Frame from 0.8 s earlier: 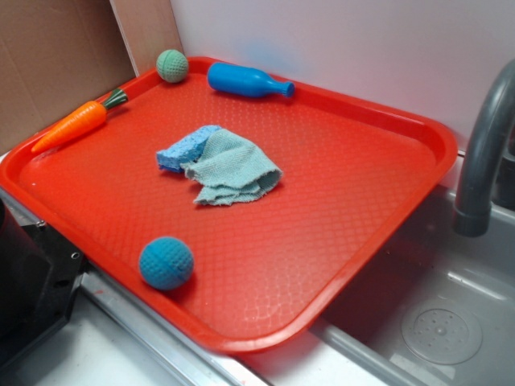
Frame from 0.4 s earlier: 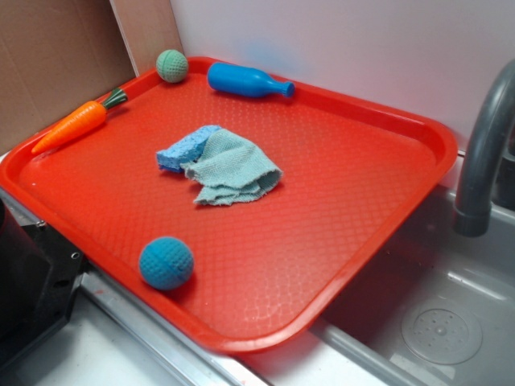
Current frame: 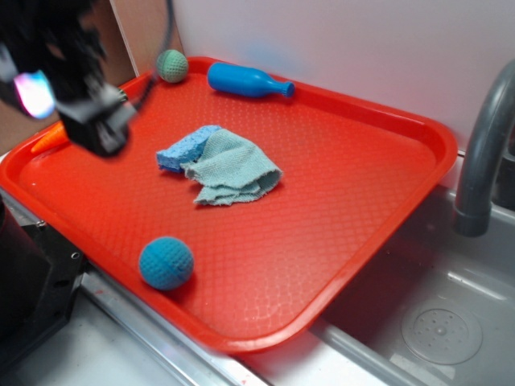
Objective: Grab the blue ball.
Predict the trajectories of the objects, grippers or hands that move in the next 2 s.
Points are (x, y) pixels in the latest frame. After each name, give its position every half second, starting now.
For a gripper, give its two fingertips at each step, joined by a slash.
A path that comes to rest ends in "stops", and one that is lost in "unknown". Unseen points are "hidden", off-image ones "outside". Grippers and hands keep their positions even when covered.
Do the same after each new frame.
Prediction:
blue ball: (166, 263) (165, 263) (140, 228) (80, 141) (19, 53)
robot's right gripper: (41, 108)/(94, 138) (131, 240)/(181, 278) (164, 266)/(202, 301) (131, 195)/(152, 215) (30, 59)/(52, 69)

